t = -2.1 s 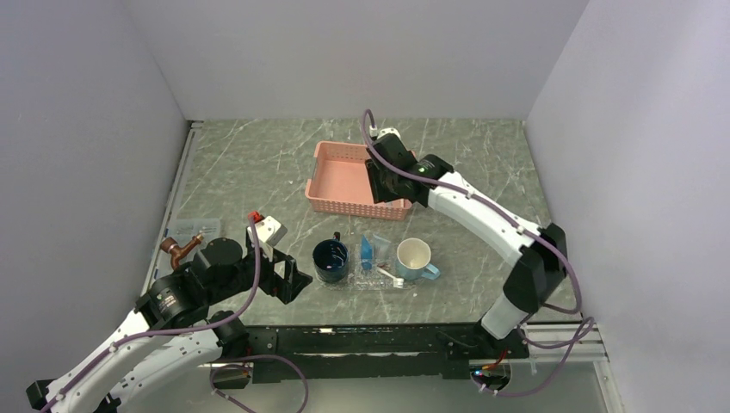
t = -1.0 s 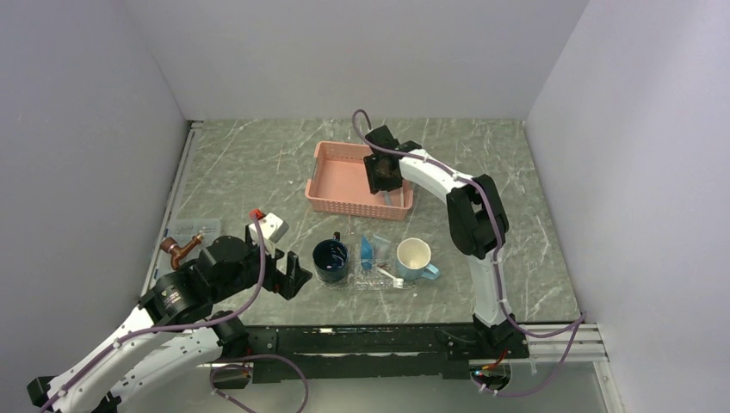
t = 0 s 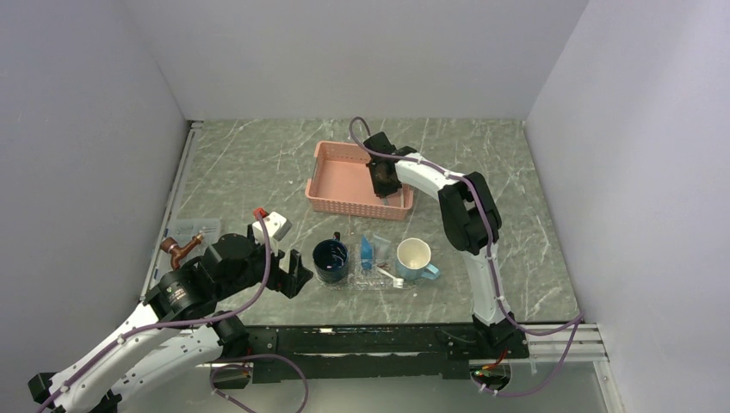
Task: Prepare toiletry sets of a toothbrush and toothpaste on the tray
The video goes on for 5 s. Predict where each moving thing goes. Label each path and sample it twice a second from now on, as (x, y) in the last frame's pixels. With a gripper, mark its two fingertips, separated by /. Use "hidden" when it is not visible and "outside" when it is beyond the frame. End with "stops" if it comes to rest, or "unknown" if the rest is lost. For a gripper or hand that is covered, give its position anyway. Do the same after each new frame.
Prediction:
light blue toothbrush: (386, 189) (384, 187) (377, 172) (369, 153) (379, 195) (389, 240) (375, 265) (360, 285) (351, 291) stops
robot's left gripper: (284, 254)/(312, 272) (284, 254)/(312, 272) (283, 253)/(311, 272) (289, 247)/(316, 267) (306, 228)/(329, 252) (310, 219)/(324, 254) (315, 242)/(324, 275) (317, 257)/(322, 288) (318, 266)/(321, 290) (318, 272)/(319, 285) (317, 273)/(318, 275)
robot's right gripper: (381, 196)/(384, 195) (382, 194)/(383, 194) (379, 167)/(379, 167) (371, 158)/(372, 158) (381, 201)/(381, 200) (392, 245)/(392, 244) (386, 285)/(386, 285) (365, 299)/(365, 298) (354, 298)/(354, 298) stops

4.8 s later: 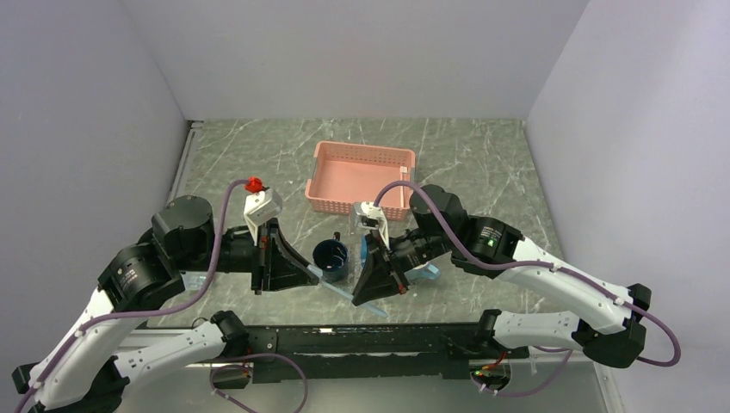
light blue toothbrush: (348, 292) (347, 285) (340, 274) (337, 264) (340, 258) (343, 258) hidden hidden hidden hidden hidden
robot's left gripper: (318, 275)/(318, 276) (318, 269)/(319, 271) (324, 260)/(325, 262) (330, 253)/(332, 255) (338, 248)/(340, 250) (342, 246)/(345, 248) (346, 250)/(348, 252) (352, 254)/(354, 256) stops
robot's right gripper: (353, 299)/(352, 298) (358, 295)/(360, 273) (380, 259)/(395, 242) (391, 244)/(411, 230) (400, 242)/(421, 230) (403, 242)/(424, 231) (403, 243)/(424, 232) (404, 244)/(425, 234) stops

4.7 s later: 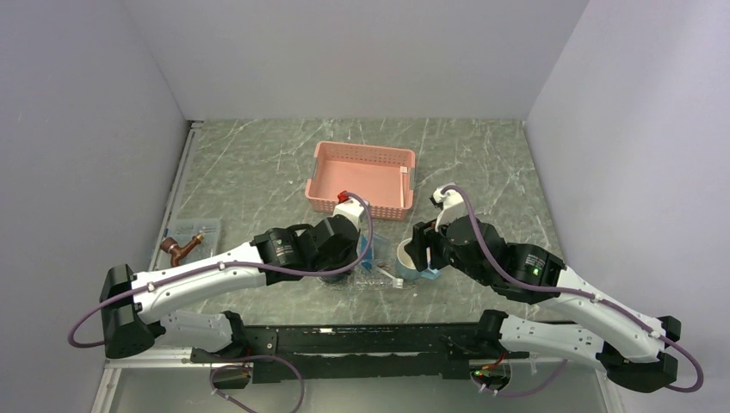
robot's left gripper: (352, 255)/(354, 256) (351, 255)/(357, 258) (349, 256)/(357, 259) (343, 255)/(353, 259) (332, 249)/(352, 258) (335, 261)/(361, 271) (331, 270)/(354, 268) (341, 279)/(356, 268) (342, 281)/(354, 270) (342, 273)/(354, 261) (344, 272)/(355, 262)

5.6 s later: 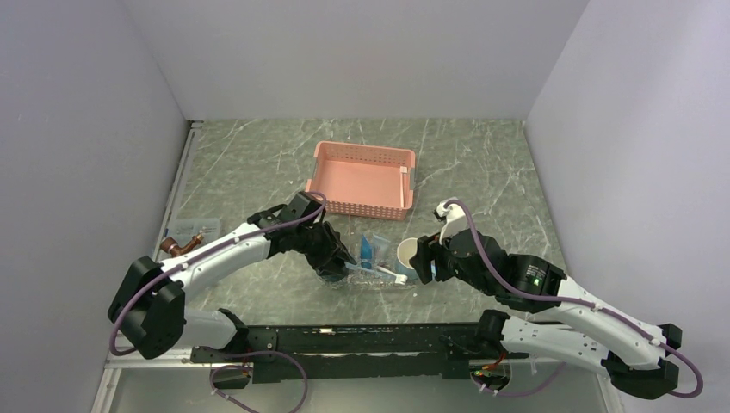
light blue toothbrush: (370, 270) (370, 270) (370, 270) (370, 269) (371, 266) (372, 264) (369, 262) (366, 261) (362, 259) stops
robot's left gripper: (344, 273)/(354, 263) (346, 270)/(355, 262) (347, 270)/(354, 264) (349, 268)/(353, 265) (350, 262)/(353, 259) (347, 260)/(350, 257) (340, 257)/(344, 255) (337, 249)/(341, 247) (340, 246)/(345, 246) (343, 250)/(348, 250) (344, 258)/(349, 258)

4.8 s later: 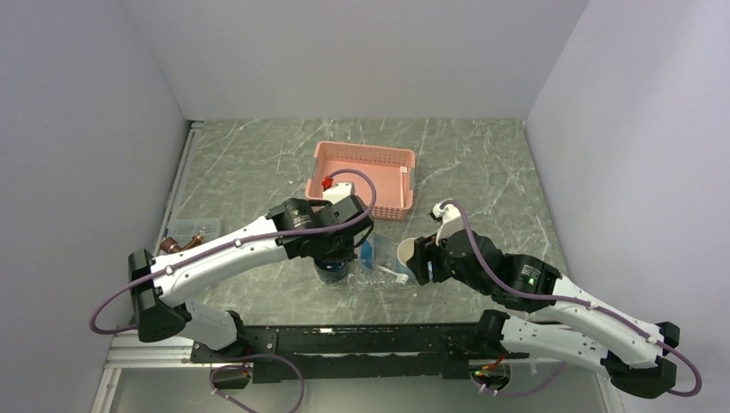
light blue toothbrush: (359, 256) (363, 258) hidden hidden hidden hidden (362, 270) stops
robot's left gripper: (343, 255)/(349, 255) (346, 262)/(351, 262) (347, 266)/(353, 267) (348, 269)/(353, 270) (347, 271)/(353, 272) (342, 270)/(356, 271) (338, 263)/(358, 265) (311, 245)/(343, 251) (265, 224)/(305, 229) (232, 214)/(273, 215) (214, 215)/(253, 210)
robot's right gripper: (408, 261)/(429, 251) (408, 263)/(428, 254) (408, 266)/(427, 256) (407, 266)/(427, 257) (406, 268)/(426, 259) (406, 268)/(426, 259) (405, 268)/(426, 258) (400, 251)/(426, 241) (402, 227)/(439, 215) (436, 190)/(473, 189) (464, 195)/(500, 204)

